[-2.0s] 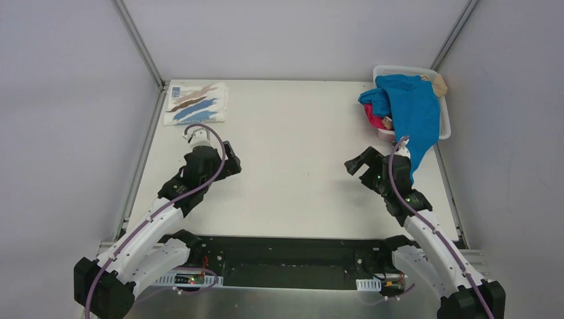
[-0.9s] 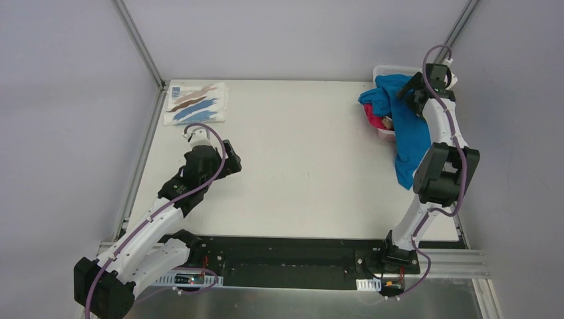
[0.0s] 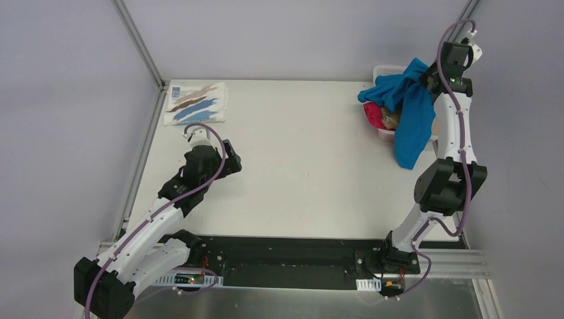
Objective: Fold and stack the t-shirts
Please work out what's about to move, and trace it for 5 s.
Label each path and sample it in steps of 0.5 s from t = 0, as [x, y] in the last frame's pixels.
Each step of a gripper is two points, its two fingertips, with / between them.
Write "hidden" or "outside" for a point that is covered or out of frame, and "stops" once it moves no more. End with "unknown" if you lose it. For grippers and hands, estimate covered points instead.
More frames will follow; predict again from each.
blue t-shirt: [408, 104] [427, 49] [346, 63] [288, 121] [299, 165] [299, 164] [299, 164] [299, 163] [298, 160] [297, 150] [291, 141]
robot's left gripper: [213, 164]/[238, 157] [213, 163]/[238, 156] [212, 163]/[236, 156] [208, 167]/[232, 159] [217, 175]/[241, 167] [251, 191]/[272, 188] [274, 197]/[285, 196] [278, 192]/[278, 192] [263, 180]/[263, 180] [226, 125]/[226, 125] [184, 87]/[185, 86]
robot's right gripper: [428, 81]/[428, 81] [459, 14]/[459, 14] [380, 8]/[380, 8] [305, 100]/[305, 100] [298, 133]/[314, 139] [326, 156]/[348, 166] [311, 185]/[327, 195] [309, 191]/[318, 195] [329, 186]/[329, 186] [373, 126]/[373, 126] [410, 87]/[410, 87]

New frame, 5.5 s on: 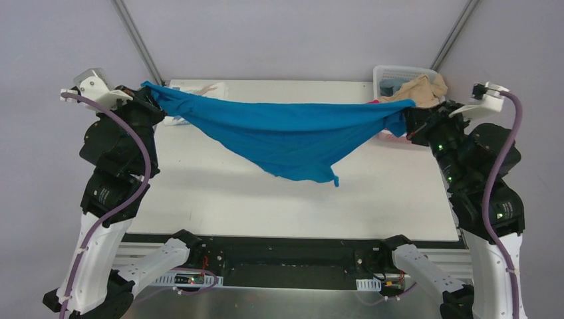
blue t-shirt: [284, 130] [247, 145] [263, 155] [271, 159] [275, 161] [275, 159] [268, 159] stops
robot's left gripper: [144, 85]/[145, 85] [112, 86]/[113, 86] [167, 59]/[168, 59] [204, 97]/[228, 94] [226, 130]/[251, 125] [244, 185]/[268, 181] [221, 164]/[243, 154] [219, 188]/[243, 177] [218, 217]/[232, 208] [230, 203]/[230, 202] [231, 178]/[231, 178]
robot's right gripper: [405, 106]/[405, 106] [364, 159]/[364, 159] [361, 143]/[362, 143] [355, 139]/[377, 151] [363, 147]/[385, 163] [363, 153]/[382, 170] [357, 164]/[374, 182] [362, 175]/[379, 194] [363, 178]/[380, 197] [363, 181]/[378, 197] [356, 196]/[366, 205]

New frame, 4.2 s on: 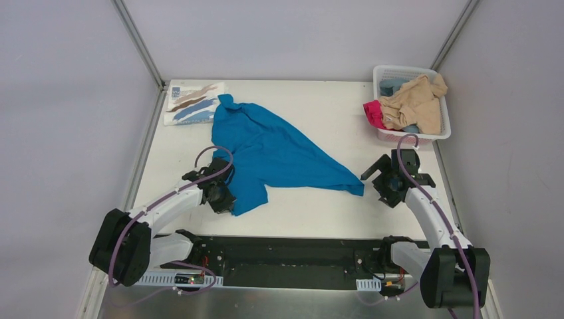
blue t-shirt: [264, 158] [266, 156] [267, 155] [267, 155] [273, 151] [294, 137] [288, 132] [268, 167] [278, 189] [284, 190] [285, 185]
robot's left gripper: [229, 209]/[230, 209] [231, 179]/[232, 179] [230, 178]/[231, 178] [229, 178]/[230, 177] [217, 160]/[217, 159] [190, 91]/[191, 91] [134, 57]/[135, 56] [90, 60]/[90, 60] [187, 76]/[187, 75] [224, 103]/[224, 103] [228, 101]/[230, 100]
robot's right gripper: [363, 179]/[380, 197] [359, 191]/[371, 202] [357, 192]/[366, 199] [357, 187]/[361, 191] [366, 189]/[366, 189] [392, 128]/[392, 128] [437, 83]/[437, 83] [454, 96]/[454, 96] [393, 130]/[393, 130] [371, 137]/[371, 137] [367, 121]/[367, 121]

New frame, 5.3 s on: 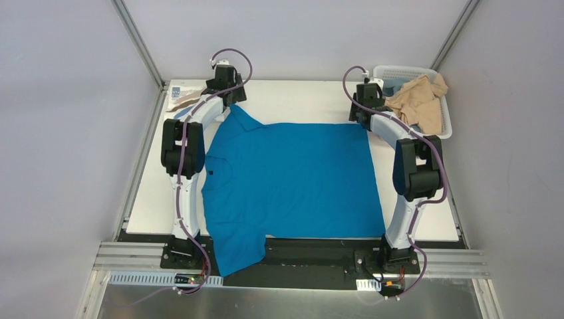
blue t-shirt: [286, 183] [286, 183] [286, 183] [286, 182] [283, 174] stops
robot's left gripper: [222, 100]/[240, 96] [229, 115]/[250, 106] [241, 128]/[259, 117] [246, 122]/[262, 110] [254, 109]/[267, 95] [269, 89]/[281, 76] [268, 87]/[284, 78] [254, 99]/[273, 90] [254, 111]/[272, 101] [258, 104]/[275, 93] [269, 93]/[283, 83]
robot's right gripper: [358, 116]/[373, 118] [329, 127]/[350, 135] [318, 148]/[338, 157] stops

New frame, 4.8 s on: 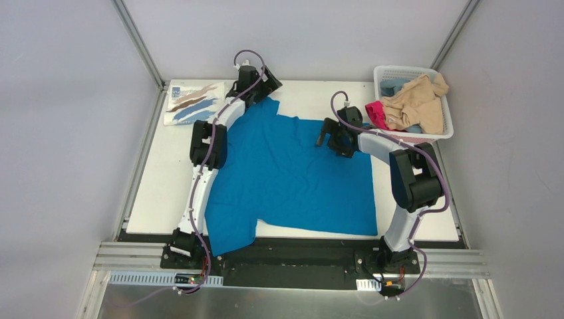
blue t-shirt: [283, 172] [283, 171] [283, 171] [284, 167] [286, 158] [287, 154] stops
robot's left gripper: [267, 95]/[281, 84] [262, 90]/[280, 82] [237, 94]/[259, 86] [236, 119]/[254, 109] [232, 109]/[250, 98] [234, 101]/[252, 90] [233, 123]/[257, 114] [218, 215]/[241, 207] [222, 233]/[231, 229] [230, 231]/[230, 231] [234, 223]/[235, 222]
robot's right gripper: [317, 145]/[337, 154] [320, 147]/[341, 155] [331, 131]/[352, 140] [337, 131]/[358, 140] [340, 114]/[358, 125] [338, 108]/[356, 119] [340, 128]/[361, 141] [353, 156]/[372, 173] [355, 155]/[374, 172] [361, 158]/[379, 176] [368, 190]/[384, 210]

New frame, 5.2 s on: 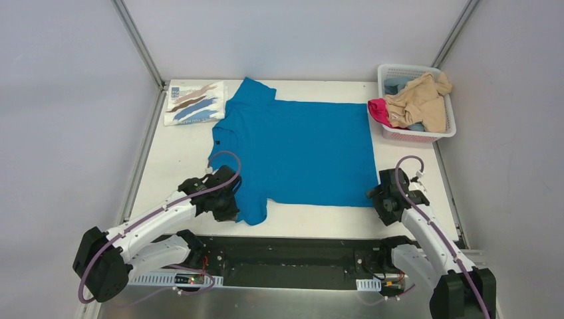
blue t-shirt: [288, 152] [288, 152] [290, 148] [290, 140] [289, 137] [289, 136] [289, 135] [289, 135] [289, 135] [288, 140] [287, 148]
robot's left gripper: [236, 218]/[236, 218] [240, 210]/[240, 210] [251, 175]/[251, 175] [240, 148]/[240, 148] [233, 133]/[234, 133] [228, 133]/[229, 133] [231, 129]/[232, 129] [223, 126]/[238, 124] [225, 132]/[247, 126] [230, 160]/[250, 150] [221, 193]/[242, 181]
robot's right gripper: [370, 199]/[381, 215] [374, 201]/[374, 201] [366, 183]/[366, 183] [370, 163]/[370, 163] [373, 161]/[373, 161] [372, 157]/[372, 157] [370, 155]/[370, 155] [368, 152]/[373, 157] [358, 140]/[376, 156] [340, 152]/[359, 166] [344, 172]/[362, 188]

